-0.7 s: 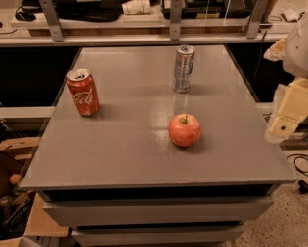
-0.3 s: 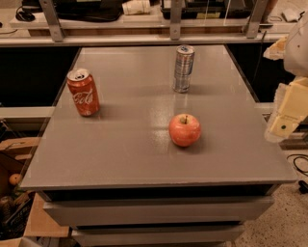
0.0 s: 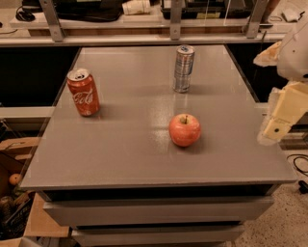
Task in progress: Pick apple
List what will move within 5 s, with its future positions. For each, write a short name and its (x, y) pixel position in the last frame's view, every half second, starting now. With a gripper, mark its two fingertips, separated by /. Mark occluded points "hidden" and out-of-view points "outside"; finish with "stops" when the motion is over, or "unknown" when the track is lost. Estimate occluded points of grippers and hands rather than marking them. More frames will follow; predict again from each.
red apple: (185, 130) (185, 130) (185, 130) (185, 130) (185, 130) (185, 130) (185, 130) (185, 130) (185, 129) (185, 126) (187, 118)
robot gripper: (255, 61)/(263, 141) (226, 79)/(240, 150) (207, 87)/(220, 154) (196, 89)/(205, 153) (189, 93)/(195, 154) (184, 97)/(189, 156) (183, 100)/(187, 158) (184, 107)/(185, 158) (182, 112)/(182, 150) (180, 114)/(180, 142) (181, 106)/(181, 134)

